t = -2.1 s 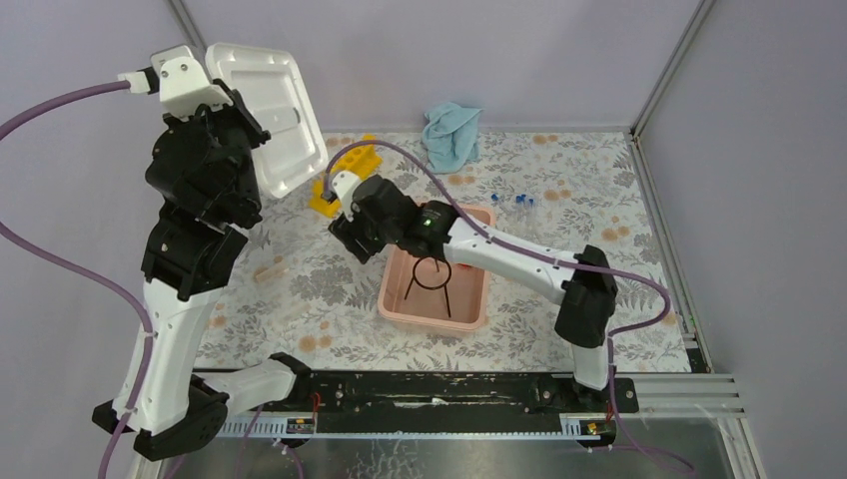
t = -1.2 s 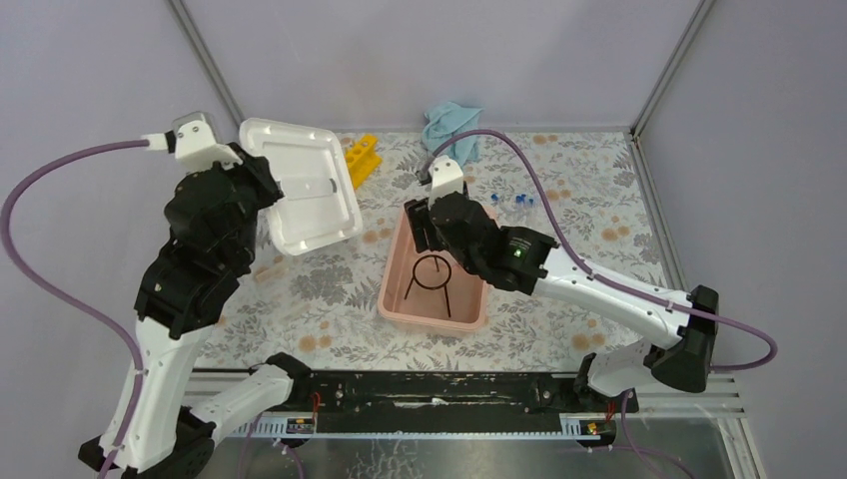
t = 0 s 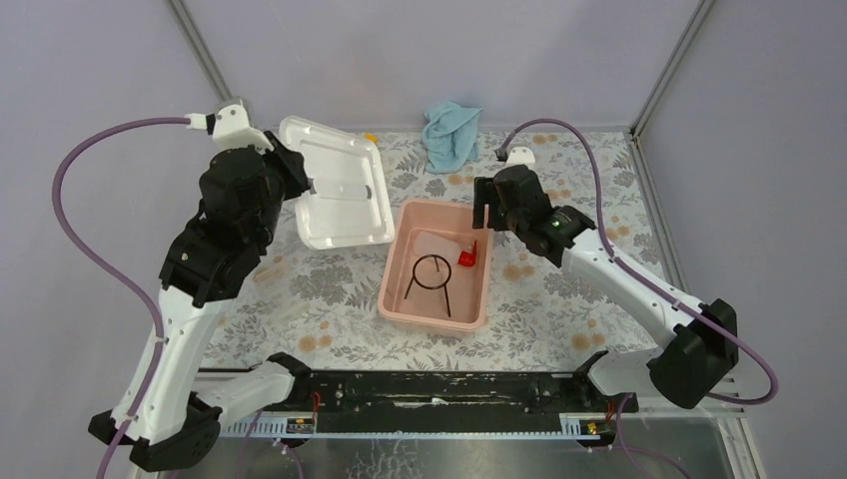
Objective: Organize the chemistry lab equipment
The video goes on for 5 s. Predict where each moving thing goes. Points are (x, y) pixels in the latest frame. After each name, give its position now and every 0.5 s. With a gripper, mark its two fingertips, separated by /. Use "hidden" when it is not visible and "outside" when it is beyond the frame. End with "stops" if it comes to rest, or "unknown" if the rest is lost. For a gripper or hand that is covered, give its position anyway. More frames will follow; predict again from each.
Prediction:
white plastic lid: (337, 184) (328, 190) (326, 188) (323, 194) (315, 192) (312, 195) (328, 195) (349, 188) (367, 177) (377, 164) (378, 160)
pink plastic bin: (437, 266) (437, 266) (437, 266) (441, 266) (449, 248) (471, 211) (497, 203) (499, 234) (497, 263) (509, 262) (527, 244)
black wire tripod stand: (431, 278) (431, 278) (431, 278) (434, 278) (442, 267) (463, 232) (489, 222) (489, 250) (483, 274) (492, 269) (509, 250)
wash bottle with red cap: (445, 250) (445, 250) (445, 250) (444, 250) (458, 236) (479, 205) (504, 200) (503, 232) (499, 260) (521, 258) (550, 246)
robot's left gripper: (293, 156)/(298, 154) (285, 166)/(291, 164) (280, 165)/(286, 163) (277, 171)/(283, 169) (268, 170)/(274, 168) (271, 172)/(277, 171) (284, 172)/(289, 171) (316, 164)/(321, 163) (330, 146)/(335, 145) (335, 134)/(340, 133) (337, 131)/(342, 131)
robot's right gripper: (476, 211)/(507, 209) (470, 234)/(498, 232) (468, 247)/(491, 244) (484, 255)/(487, 255) (490, 235)/(494, 234) (518, 189)/(522, 189) (551, 182)/(554, 183) (552, 230)/(555, 231) (540, 261)/(543, 263) (556, 271)/(558, 273) (580, 263)/(582, 266)

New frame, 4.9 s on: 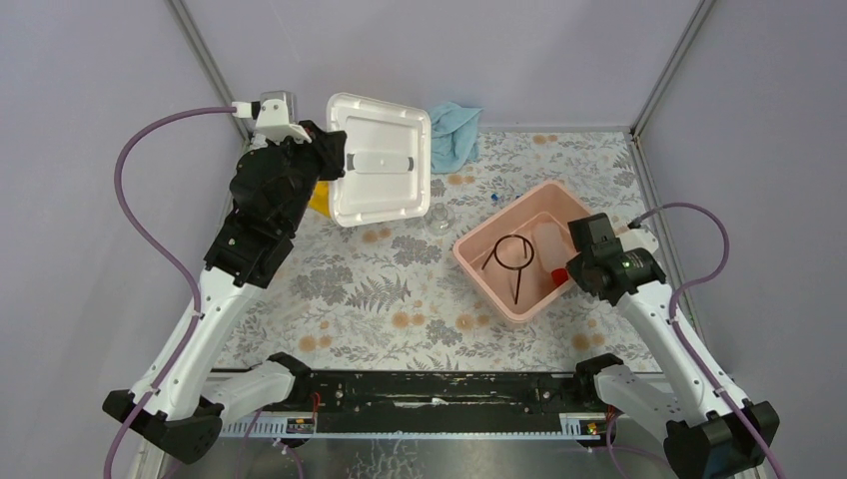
white plastic lid: (379, 160) (373, 161) (367, 162) (357, 165) (348, 167) (345, 167) (339, 168) (332, 174) (328, 180) (324, 183) (319, 183)
pink plastic bin: (528, 251) (519, 199) (506, 155) (482, 149) (461, 148) (452, 162) (440, 190) (428, 221) (422, 237) stops
black wire tripod stand: (511, 257) (500, 208) (487, 168) (468, 165) (449, 168) (440, 184) (431, 214) (419, 246) (413, 262) stops
wash bottle with red cap: (552, 253) (536, 204) (518, 163) (492, 155) (466, 153) (448, 169) (434, 198) (421, 229) (414, 243) stops
small clear glass flask: (439, 220) (439, 220) (439, 220) (439, 220) (439, 222) (437, 231) (430, 263) (425, 301) (423, 318) stops
robot's left gripper: (337, 131)/(342, 131) (332, 131)/(338, 130) (329, 137)/(335, 136) (322, 140)/(327, 140) (315, 140)/(321, 140) (313, 140)/(319, 140) (306, 142)/(312, 141) (293, 149)/(298, 148) (290, 156)/(295, 155) (287, 158)/(292, 157) (279, 157)/(284, 156)
robot's right gripper: (577, 270)/(580, 273) (579, 210)/(581, 214) (552, 168)/(554, 170) (520, 134)/(522, 136) (505, 144)/(508, 145) (494, 152)/(497, 153) (477, 175)/(480, 175) (467, 207)/(470, 207) (461, 221)/(468, 222) (459, 200)/(477, 202) (455, 213)/(476, 209)

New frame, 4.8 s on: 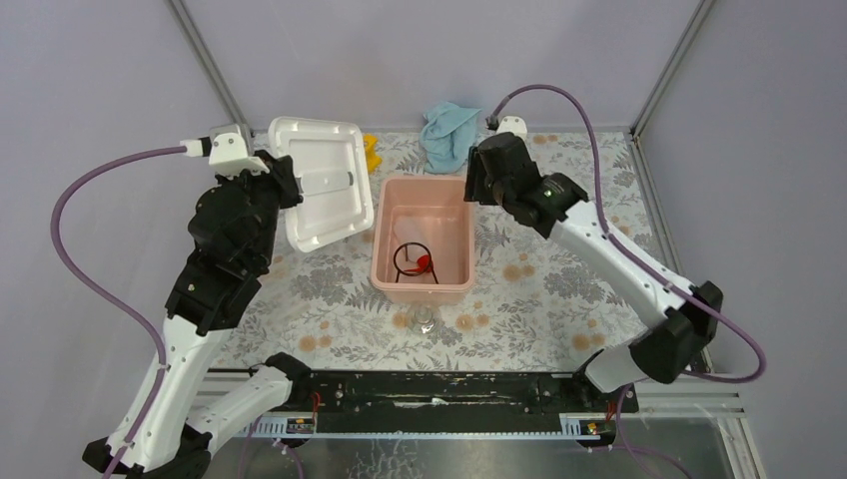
white plastic lid: (322, 183) (316, 183) (315, 188) (315, 195) (315, 199) (315, 201) (314, 204) (314, 208) stops
robot's left gripper: (282, 157)/(288, 156) (277, 158)/(282, 157) (277, 165)/(283, 164) (280, 170)/(285, 169) (282, 172)/(288, 171) (286, 173)/(291, 172) (283, 176)/(289, 175) (284, 181)/(289, 180) stops
robot's right gripper: (467, 185)/(488, 185) (439, 273)/(460, 266) (427, 320)/(447, 314) (408, 329)/(434, 322) (409, 324)/(434, 318) (410, 319)/(425, 315) (413, 319)/(425, 315) (403, 317)/(423, 309) (401, 305)/(416, 299) (404, 305)/(413, 302) (410, 305)/(418, 302)

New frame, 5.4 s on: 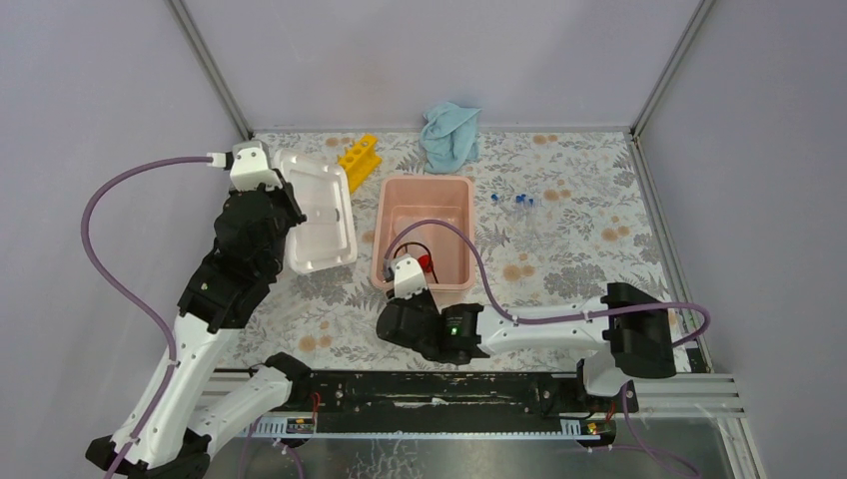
white plastic lid: (315, 212) (315, 209) (312, 201) (312, 200) (313, 200) (317, 200) (320, 200) (321, 200) (321, 201) (316, 193) (313, 182)
robot's left gripper: (283, 185)/(289, 184) (281, 182)/(287, 181) (276, 175)/(281, 174) (278, 174)/(283, 173) (280, 174)/(286, 172) (283, 174)/(289, 173) (287, 174)/(293, 173) (287, 174)/(293, 173) (287, 174)/(293, 173) (270, 164)/(276, 163) (271, 160)/(278, 160)
robot's right gripper: (404, 304)/(413, 300) (384, 296)/(394, 290) (391, 228)/(401, 223) (414, 183)/(424, 180) (415, 195)/(423, 193) (427, 207)/(435, 205) (434, 211)/(442, 210) (436, 214)/(443, 214) (433, 215)/(449, 214) (432, 196)/(450, 194) (442, 158)/(462, 160)

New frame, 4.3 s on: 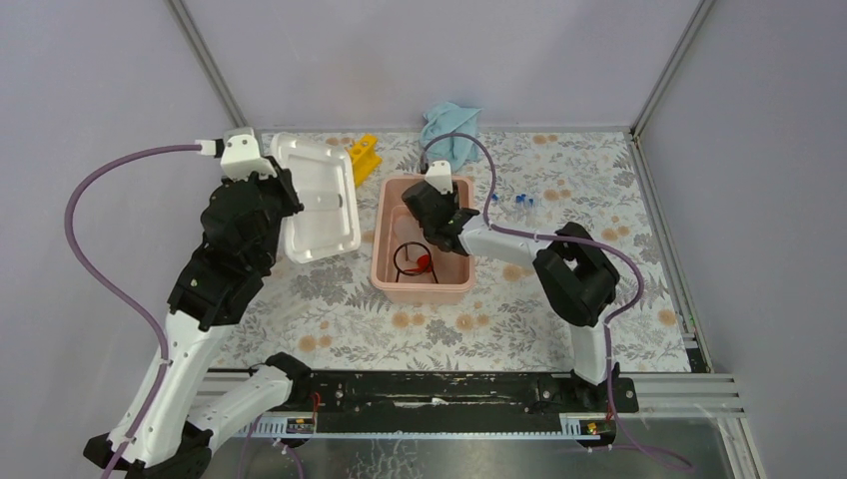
white plastic lid: (316, 197) (314, 186) (321, 169) (362, 137) (387, 145) (412, 153) (430, 161) (436, 168) (437, 181) (430, 176) (428, 168)
robot's left gripper: (281, 171)/(287, 170) (265, 161)/(272, 160) (291, 140)/(297, 141) (353, 105)/(359, 108) (414, 127)/(419, 130) (431, 160)/(435, 164) (453, 182)/(456, 186) (462, 188)/(465, 192) (459, 202)/(461, 206) (438, 216)/(448, 226) (421, 241)/(445, 260)
robot's right gripper: (432, 209)/(449, 207) (437, 168)/(458, 167) (451, 160)/(470, 165) (472, 146)/(487, 157) (508, 120)/(511, 140) (504, 106)/(502, 130) (497, 109)/(496, 133) (474, 126)/(476, 149) (472, 152)/(473, 158) (467, 156)/(466, 161) (468, 144)/(468, 150)

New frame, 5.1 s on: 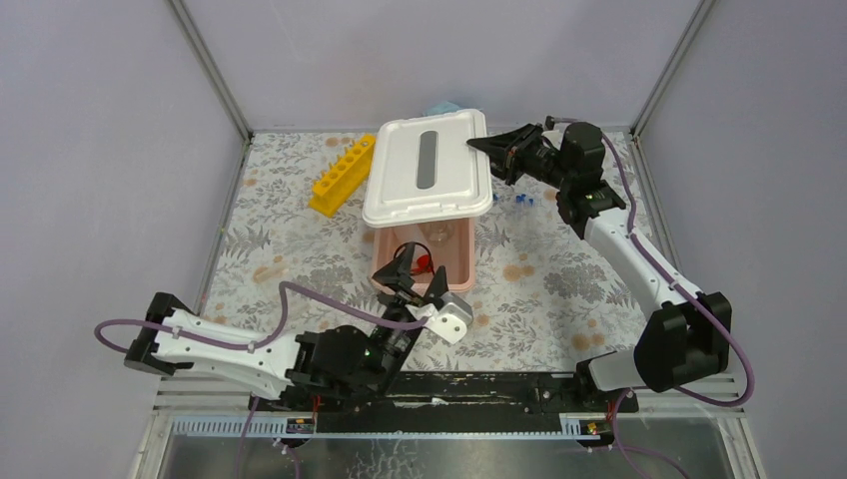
white plastic lid: (427, 167) (419, 174) (412, 192) (410, 212) (414, 215) (417, 217) (421, 220) (422, 225) (422, 225) (428, 226) (431, 226)
robot's left gripper: (419, 248)/(446, 269) (389, 231)/(431, 250) (373, 139)/(415, 148) (346, 172)/(376, 169) (347, 193)/(371, 187) (353, 209)/(371, 203) (356, 216)/(365, 213) (362, 223)/(368, 221) (368, 226)/(371, 225) (375, 225)/(377, 225) (381, 225)/(383, 225)
robot's right gripper: (468, 143)/(468, 148) (461, 146)/(461, 150) (443, 165)/(443, 168) (439, 193)/(440, 196) (441, 193)/(443, 196) (448, 195)/(450, 198) (455, 199)/(456, 202) (456, 207)/(457, 210) (457, 208)/(459, 211) (459, 208)/(461, 212) (463, 210)/(470, 218)

